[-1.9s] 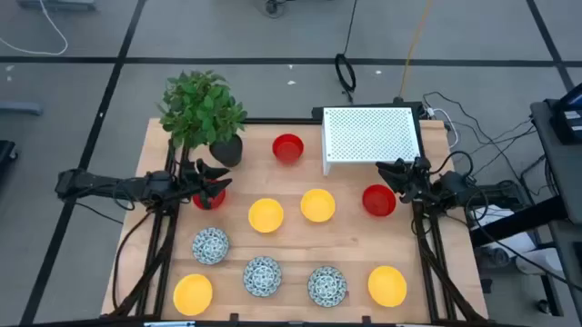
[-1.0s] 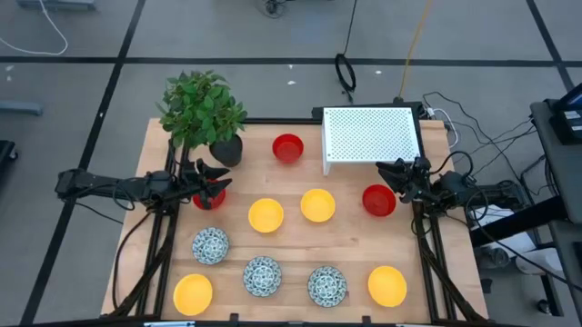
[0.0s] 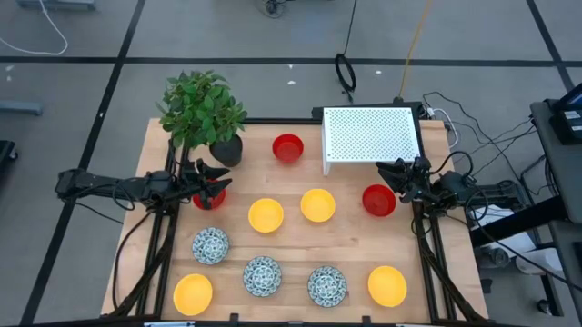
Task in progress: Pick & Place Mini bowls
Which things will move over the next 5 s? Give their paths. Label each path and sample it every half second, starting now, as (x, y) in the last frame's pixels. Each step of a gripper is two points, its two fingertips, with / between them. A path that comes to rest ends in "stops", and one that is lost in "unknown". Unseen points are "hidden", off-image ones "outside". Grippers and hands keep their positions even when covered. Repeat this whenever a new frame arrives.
red mini bowl: (378, 200) (378, 200) (378, 200) (378, 200) (378, 200) (378, 200) (378, 200) (378, 200) (378, 200) (378, 199) (361, 188)
robot's right gripper: (373, 174)/(372, 168) (373, 174)/(372, 168) (373, 173)/(372, 167) (374, 172)/(373, 167) (374, 171)/(371, 169) (375, 170)/(373, 165) (367, 198)/(369, 190) (372, 217)/(378, 211) (364, 215)/(369, 208) (368, 213)/(369, 212) (353, 215)/(353, 215)

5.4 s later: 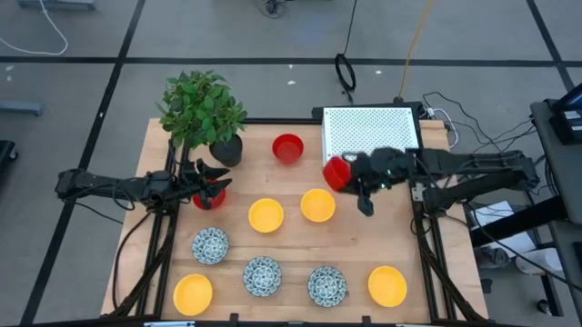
red mini bowl: (339, 174) (371, 135) (400, 124) (402, 121) stops
yellow mini bowl: (317, 205) (317, 205) (317, 205) (317, 205) (317, 205) (317, 205) (317, 205) (317, 202) (317, 199) (328, 186) (355, 158)
robot's right gripper: (338, 188)/(338, 188) (361, 146)/(361, 146) (385, 133)/(385, 133) (387, 126)/(388, 125) (383, 120)/(390, 116) (349, 164)/(350, 156) (333, 219)/(329, 208) (327, 223)/(323, 213) (328, 219)/(327, 218) (322, 202)/(322, 202) (359, 166)/(359, 166)

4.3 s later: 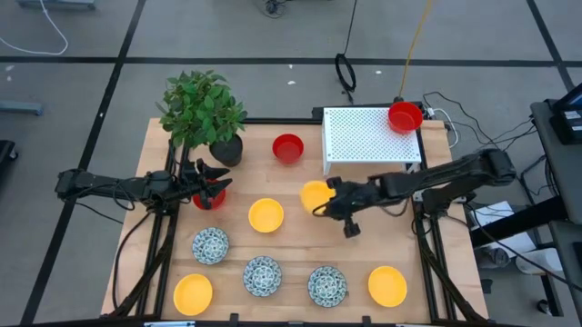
yellow mini bowl: (317, 197) (344, 169) (371, 141) hidden hidden (375, 140) stops
blue and white patterned bowl: (326, 286) (326, 286) (326, 286) (326, 286) (326, 286) (326, 286) (326, 286) (326, 286) (323, 281) (318, 258) (314, 225)
robot's right gripper: (323, 214)/(323, 214) (347, 173)/(347, 173) (366, 152)/(366, 152) (365, 154)/(366, 152) (362, 156)/(367, 146) (345, 195)/(345, 184) (335, 253)/(328, 244) (346, 307)/(337, 298) (337, 303)/(330, 296) (325, 280)/(325, 280) (317, 247)/(317, 247)

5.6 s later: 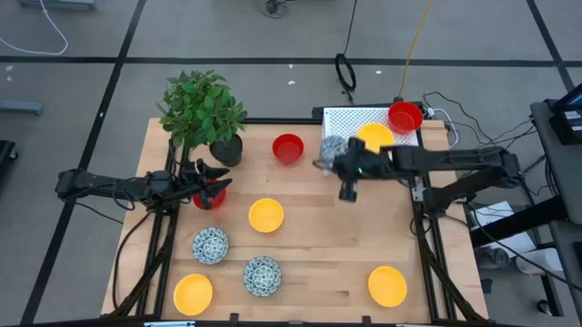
blue and white patterned bowl: (336, 152) hidden hidden hidden (340, 122) stops
robot's left gripper: (230, 171)/(231, 181) (230, 171)/(231, 181) (230, 171)/(231, 181) (230, 171)/(231, 181) (230, 171)/(231, 181) (230, 171)/(231, 181) (229, 170)/(230, 179) (221, 167)/(216, 174) (221, 164)/(217, 172) (230, 175)/(227, 185) (223, 200)/(228, 208)
robot's right gripper: (332, 168)/(332, 168) (339, 139)/(339, 139) (335, 134)/(335, 134) (334, 136)/(336, 131) (333, 136)/(338, 127) (335, 124)/(343, 114) (328, 142)/(332, 130) (327, 161)/(330, 148) stops

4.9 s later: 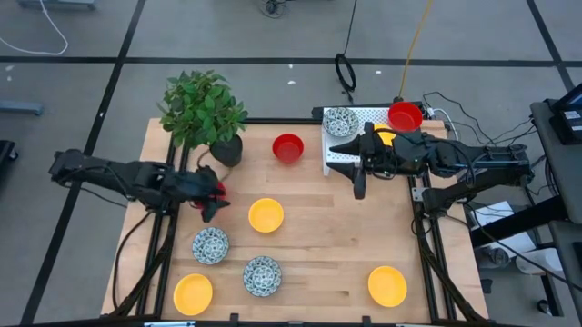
red mini bowl: (209, 194) (211, 194) (211, 196) (216, 193) (253, 179) (287, 179) (306, 188) (301, 191) (297, 191) (298, 193) (298, 196)
robot's left gripper: (227, 196)/(230, 205) (214, 202)/(223, 210) (213, 206)/(219, 211) (224, 210)/(224, 210) (265, 192)/(265, 192) (309, 195)/(309, 195) (316, 203)/(316, 203) (308, 204)/(309, 205) (306, 203)/(307, 203) (314, 209)/(317, 215) (318, 201)/(321, 208)
robot's right gripper: (328, 163)/(330, 150) (328, 164)/(331, 151) (328, 165)/(331, 152) (332, 169)/(334, 156) (337, 174)/(339, 161) (343, 177)/(345, 164) (347, 179)/(348, 166) (349, 179)/(350, 167) (349, 179)/(350, 167) (346, 179)/(347, 167) (340, 184)/(342, 171)

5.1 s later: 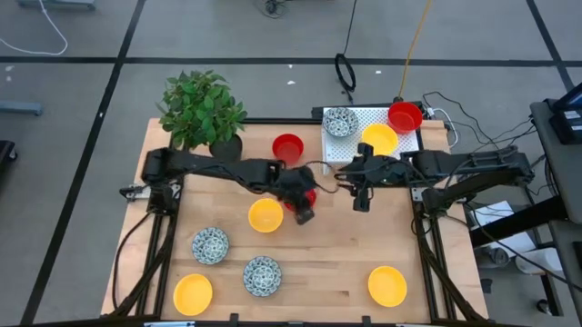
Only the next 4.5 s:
red mini bowl: (298, 196) (298, 196) (298, 195) (296, 193) (296, 193) (313, 180) (331, 167) (355, 148) (392, 119) (406, 112)
robot's left gripper: (306, 198)/(310, 206) (268, 207)/(273, 214) (260, 219)/(265, 227) (257, 226)/(262, 233) (257, 225)/(262, 232) (258, 221)/(264, 229) (264, 219)/(269, 227) (270, 226)/(275, 233) stops
robot's right gripper: (338, 185)/(339, 173) (316, 206)/(316, 195) (313, 218)/(310, 208) (311, 214)/(308, 206) (301, 215)/(299, 205) (302, 206)/(302, 205) (314, 199)/(314, 199) (343, 164)/(343, 164) (382, 128)/(382, 128) (391, 120)/(391, 120)

